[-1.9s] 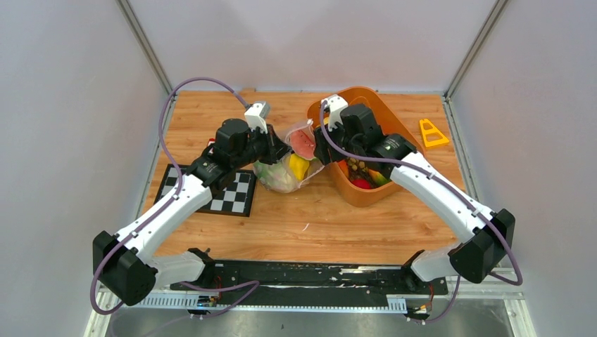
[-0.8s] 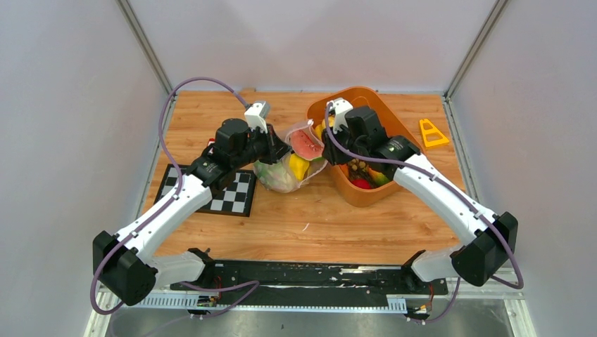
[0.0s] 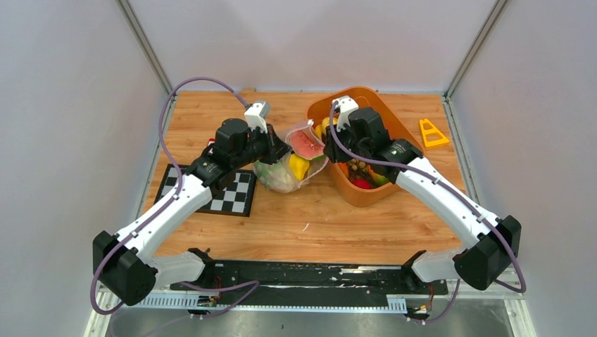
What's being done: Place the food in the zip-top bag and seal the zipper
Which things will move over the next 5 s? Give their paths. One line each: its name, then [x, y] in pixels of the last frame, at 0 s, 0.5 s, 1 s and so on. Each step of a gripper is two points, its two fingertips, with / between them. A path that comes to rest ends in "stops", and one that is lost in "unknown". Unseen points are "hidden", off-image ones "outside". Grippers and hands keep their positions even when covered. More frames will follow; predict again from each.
watermelon slice: [306, 145] [305, 144] [305, 146] [299, 151] [287, 161] [281, 165] stops
robot's right gripper: [325, 151]/[332, 148] [322, 150]/[326, 148] [322, 151]/[324, 150] [313, 150]/[315, 150] [291, 147]/[292, 147] [294, 152]/[304, 148] [334, 128]/[352, 124] [360, 140]/[377, 143] [350, 147]/[363, 151] [352, 140]/[358, 142] [359, 133]/[366, 135]

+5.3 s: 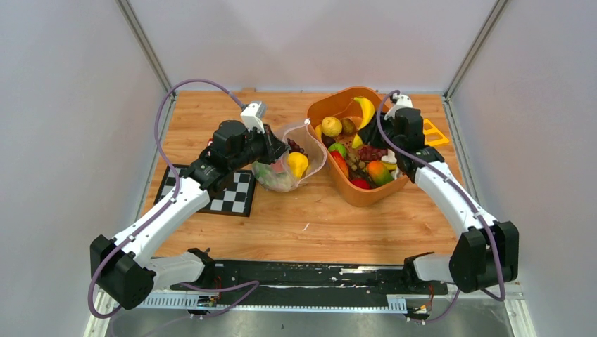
clear zip-top bag: [290, 159] [290, 159] [290, 159] [290, 159] [292, 160] [291, 160] [290, 160] [288, 159] [288, 163] [291, 174] [290, 189]
watermelon slice: [279, 166] [279, 166] [279, 167] [280, 168] [282, 168] [281, 168] [280, 167] [277, 165] [279, 164] [287, 166] [290, 180]
yellow banana: [365, 119] [334, 129] [326, 147] [326, 154] [309, 149] [304, 152] [303, 154] [303, 151] [304, 156] [311, 173] [305, 199]
yellow lemon: [298, 164] [298, 165] [298, 165] [298, 165] [299, 166] [298, 165] [297, 164] [294, 163] [293, 166] [297, 180] [291, 198]
orange plastic basket of toy fruit: [366, 146] [366, 146] [366, 146] [366, 146] [366, 146] [366, 146] [366, 146] [366, 146] [369, 144] [378, 139] [382, 136]
robot's left gripper: [289, 146]/[289, 146] [290, 147]/[290, 147] [290, 147]/[290, 147] [292, 147]/[292, 147] [295, 150]/[295, 150] [295, 151]/[295, 151] [292, 148]/[292, 148] [279, 144]/[279, 144] [279, 144]/[279, 144] [289, 152]/[289, 152] [286, 165]/[286, 165]
robot's right gripper: [360, 132]/[366, 133] [336, 144]/[339, 143] [331, 161]/[334, 158] [331, 167]/[335, 165] [311, 155]/[317, 154] [298, 156]/[305, 155] [311, 144]/[326, 137] [326, 167]/[327, 166] [332, 175]/[333, 174] [351, 160]/[354, 160] [335, 167]/[343, 152]

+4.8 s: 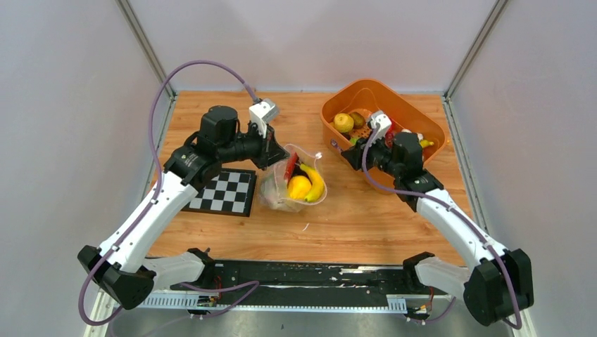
clear zip-top bag: [292, 180] [286, 201] [288, 199] [288, 197] [288, 196] [285, 193] [288, 189] [292, 195] [299, 224] [309, 260] [309, 260]
watermelon slice: [291, 168] [289, 197] [289, 195] [288, 193] [288, 191] [285, 187] [287, 183] [292, 187] [297, 214] [311, 268] [310, 269]
yellow banana: [314, 182] [294, 220] [294, 219] [293, 217] [292, 215] [290, 208] [295, 201] [302, 205] [309, 239] [323, 285] [326, 287]
yellow lemon: [298, 187] [281, 212] [281, 210] [280, 207] [280, 205] [278, 201] [283, 199] [290, 207] [295, 235] [301, 282] [304, 288]
robot's left gripper: [290, 155]/[290, 155] [286, 170]/[286, 170] [289, 168]/[289, 168] [288, 165]/[288, 165] [290, 163]/[290, 163] [280, 157]/[282, 159] [256, 150]/[275, 168] [251, 163]/[265, 189] [252, 176]/[262, 206] [274, 170]/[284, 192] [271, 189]/[287, 204]
robot's right gripper: [342, 152]/[348, 148] [331, 186]/[334, 167] [315, 201]/[314, 183] [308, 195]/[308, 182] [306, 189]/[307, 183] [308, 181]/[308, 180] [316, 168]/[316, 167] [325, 159]/[325, 158] [324, 153]/[324, 153] [324, 166]/[327, 162] [331, 193]/[346, 184]

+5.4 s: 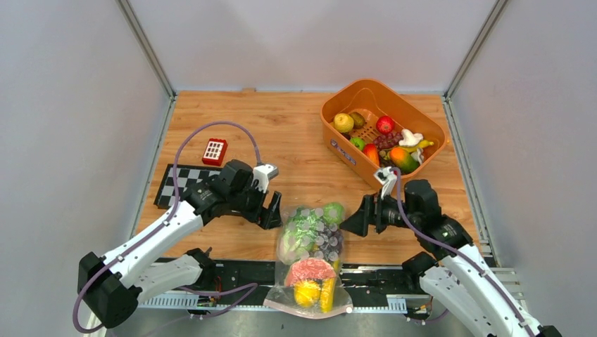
clear zip-top bag: [309, 261] [309, 261] [309, 261] [308, 261] [306, 247] [298, 215] [292, 191] [291, 182] [289, 181] [286, 181] [285, 202]
watermelon slice: [310, 271] [310, 271] [310, 271] [309, 271] [305, 256] [294, 220] [289, 190] [288, 178] [286, 172] [285, 169] [288, 190]
yellow banana: [328, 289] [328, 289] [328, 289] [327, 289] [321, 272] [306, 237] [305, 198] [306, 182] [305, 182] [304, 183] [303, 195]
yellow lemon: [307, 293] [307, 293] [307, 293] [305, 293] [303, 280] [297, 247] [304, 214] [310, 196] [308, 196] [306, 197] [297, 216]
robot's left gripper: [264, 214]/[282, 224] [260, 227]/[279, 234] [260, 224]/[280, 231] [263, 222]/[282, 228] [264, 217]/[283, 224] [270, 189]/[289, 199] [262, 189]/[282, 198] [289, 197]/[307, 214] [288, 196]/[310, 207] [299, 201]/[299, 201] [292, 186]/[292, 186]
robot's right gripper: [340, 226]/[353, 220] [346, 283]/[356, 279] [340, 293]/[347, 290] [337, 294]/[339, 294] [325, 269]/[325, 269] [311, 208]/[311, 208] [303, 164]/[303, 164] [297, 149]/[297, 149] [298, 148]/[298, 148] [300, 147]/[301, 147] [313, 145]/[319, 141]

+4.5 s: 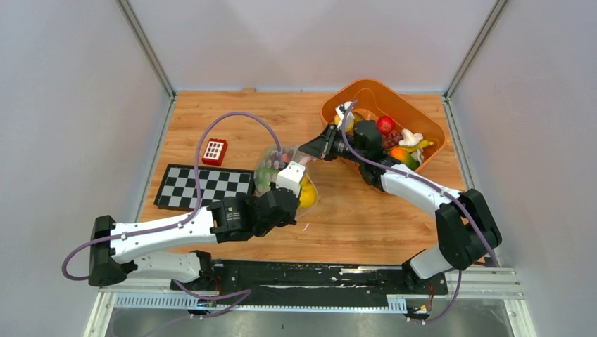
clear zip-top bag: [286, 180] [285, 201] [282, 215] [273, 210] [267, 207] [264, 205] [264, 204] [264, 203] [265, 202] [292, 196] [311, 192]
watermelon slice: [285, 168] [288, 188] [287, 202] [284, 206] [286, 209] [284, 205] [284, 202] [284, 202] [285, 201] [309, 193] [320, 183]
yellow banana: [304, 182] [303, 194] [299, 205] [284, 209] [273, 206] [270, 205] [270, 204] [270, 203] [271, 199] [291, 189] [309, 184]
yellow lemon: [306, 195] [298, 215] [285, 228] [265, 218] [255, 209] [253, 208] [252, 207] [252, 206] [254, 207] [280, 205] [299, 201]
robot's left gripper: [298, 201]/[300, 202] [293, 188]/[293, 188] [281, 185]/[281, 185] [278, 180]/[278, 180] [268, 170]/[268, 170] [265, 165]/[265, 165] [264, 163]/[264, 163] [265, 163]/[265, 163] [265, 163]/[265, 163] [258, 158]/[258, 158] [245, 151]/[269, 163]
robot's right gripper: [300, 147]/[300, 147] [312, 146]/[317, 143] [342, 168]/[353, 149] [331, 214]/[331, 185] [293, 224]/[298, 198] [263, 227]/[277, 204] [258, 222]/[268, 211] [259, 221]/[265, 215] [263, 214]/[265, 212] [303, 181]/[303, 180] [332, 173]/[332, 172]

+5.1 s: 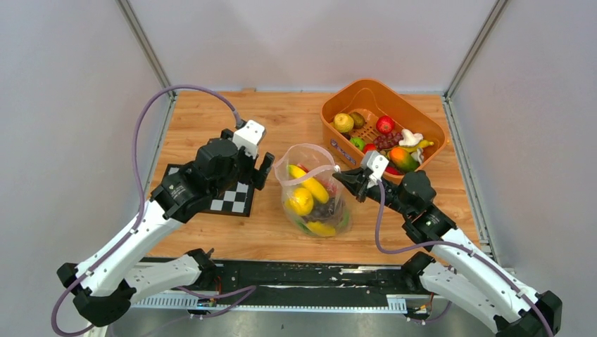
watermelon slice: [319, 182] [320, 184] [321, 185] [321, 186] [321, 186] [323, 184] [337, 184] [339, 183] [340, 186] stops
yellow banana: [311, 183] [311, 185] [311, 186] [311, 187] [311, 186] [311, 184] [319, 176] [321, 172] [319, 174] stops
yellow lemon: [300, 201] [300, 203] [299, 204] [299, 205] [299, 205] [301, 202] [305, 189] [307, 186] [303, 188] stops
robot's left gripper: [244, 151]/[270, 166] [257, 157]/[275, 178] [271, 157]/[277, 179] [274, 163]/[278, 180] [276, 167]/[278, 177] [278, 171]/[278, 171] [264, 159]/[264, 159] [255, 149]/[266, 163] [309, 133]/[315, 164] [335, 155]/[335, 175] [339, 166]/[338, 174]
robot's right gripper: [332, 174]/[333, 174] [333, 180]/[333, 179] [332, 180]/[333, 179] [332, 181]/[333, 180] [332, 181]/[333, 180] [333, 180]/[333, 180] [349, 170]/[350, 169] [344, 169]/[344, 169] [334, 172]/[334, 171] stops

